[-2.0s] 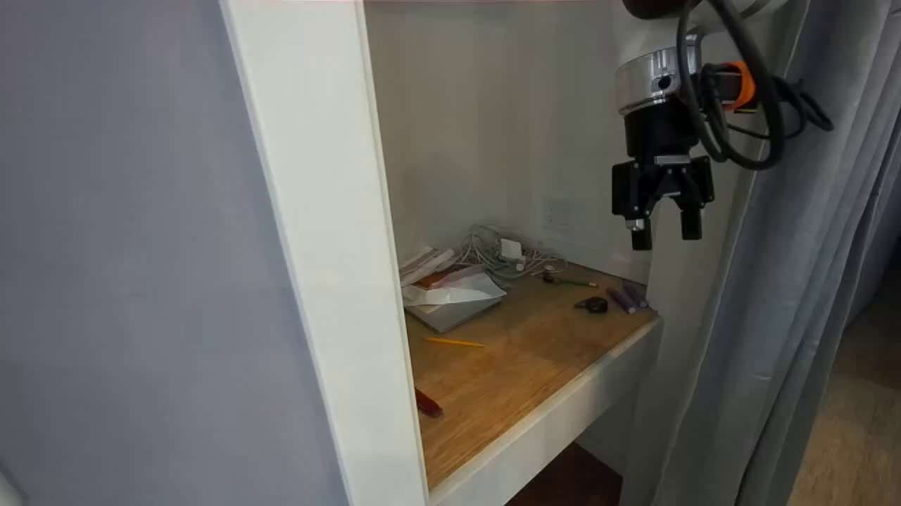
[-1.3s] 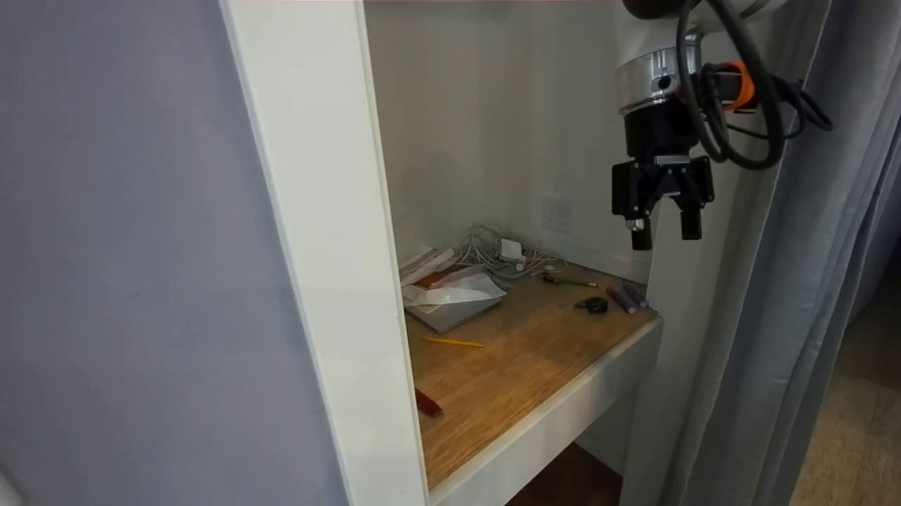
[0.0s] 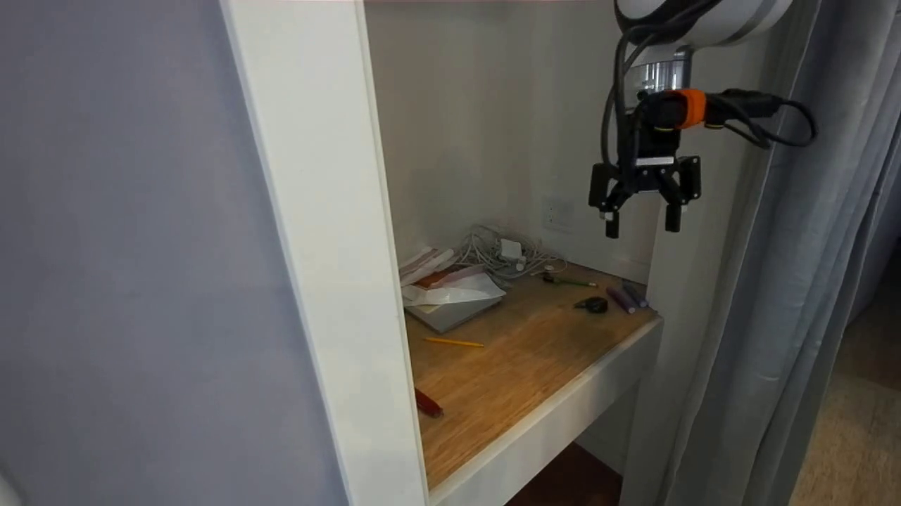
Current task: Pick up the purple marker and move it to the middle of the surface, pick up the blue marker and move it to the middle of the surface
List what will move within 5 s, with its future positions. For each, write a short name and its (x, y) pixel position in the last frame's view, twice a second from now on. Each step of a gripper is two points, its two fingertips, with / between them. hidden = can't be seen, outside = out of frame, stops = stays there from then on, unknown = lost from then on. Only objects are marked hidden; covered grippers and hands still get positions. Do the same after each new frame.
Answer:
gripper: (671, 230)/(616, 236) (639, 238)/(581, 240) (640, 239)/(582, 241) (645, 238)/(588, 240) (647, 250)/(598, 249) (644, 277)/(602, 276) (646, 292)/(607, 292) (647, 291)/(609, 291) (642, 290)/(607, 292) (633, 296)/(598, 297) (638, 296)/(604, 300)

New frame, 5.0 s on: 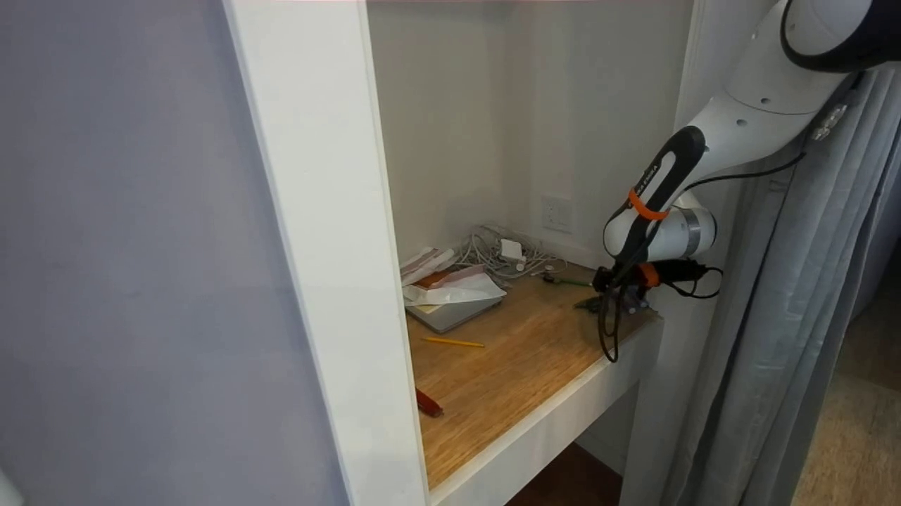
purple marker: (621, 299) (621, 299) (621, 299) (621, 299) (621, 299) (613, 294) (597, 284) (570, 279) (533, 284) (525, 285) (505, 298)
gripper: (638, 296)/(604, 300) (641, 295)/(607, 302) (643, 295)/(612, 303) (641, 297)/(617, 304) (634, 303)/(621, 307) (630, 304)/(623, 306) (626, 288)/(618, 290) (578, 284)/(571, 284) (538, 292)/(532, 291) (534, 292)/(528, 292) (519, 304)/(513, 306)

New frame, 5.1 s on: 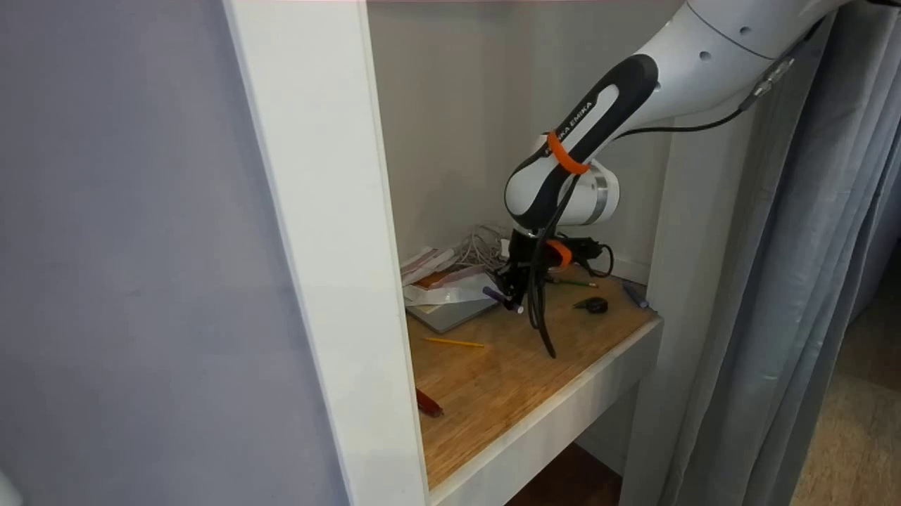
purple marker: (503, 299) (495, 311) (496, 324) stops
gripper: (516, 305)/(509, 307) (508, 313)/(501, 316) (506, 328)/(499, 331) (504, 328)/(493, 333) (515, 308)/(490, 320) (574, 298)/(540, 311) (607, 295)/(570, 308) (626, 288)/(588, 301) (638, 281)/(603, 296) (637, 276)/(604, 290) (643, 275)/(611, 287)

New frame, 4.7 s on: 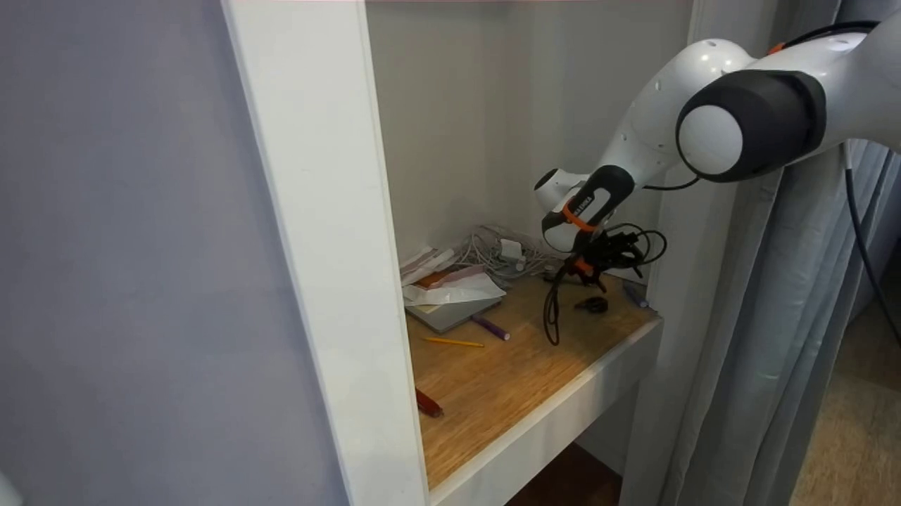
blue marker: (635, 295) (635, 295) (635, 295) (629, 294) (621, 294) (616, 293) (611, 293) (609, 288) (596, 279) (562, 276) (537, 285)
gripper: (640, 274)/(607, 288) (642, 277)/(611, 290) (638, 285)/(618, 294) (634, 288)/(619, 293) (626, 290)/(622, 291) (619, 290)/(613, 291) (616, 291)/(605, 293) (612, 290)/(605, 291) (605, 274)/(597, 275) (555, 269)/(548, 270) (537, 272)/(531, 274)

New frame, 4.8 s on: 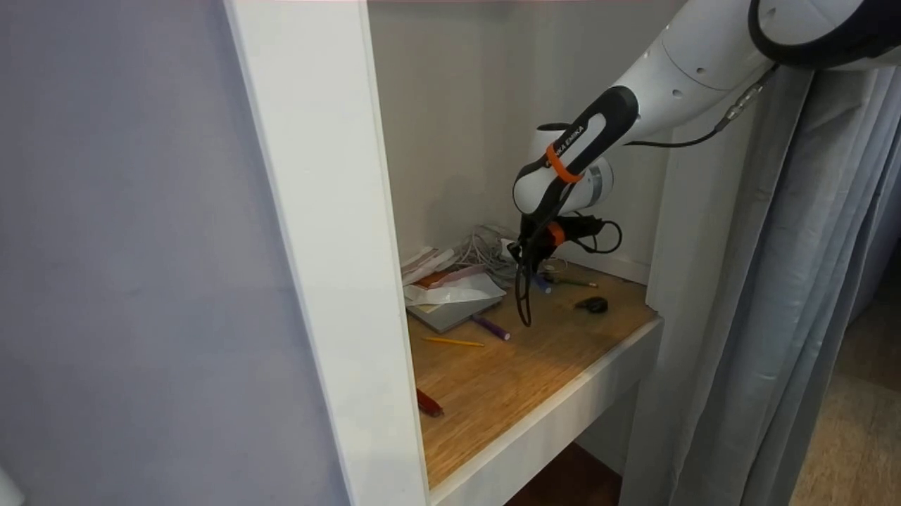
blue marker: (539, 281) (534, 290) (529, 298) (516, 310) (508, 318) (506, 320) (504, 320) (511, 317) stops
gripper: (533, 273)/(527, 274) (537, 272)/(531, 274) (523, 290)/(517, 292) (511, 304)/(506, 307) (503, 312)/(499, 315) (501, 316)/(496, 319) (501, 314)/(495, 317) (503, 305)/(487, 313) (505, 293)/(491, 299) (519, 276)/(493, 286) (544, 271)/(514, 283)

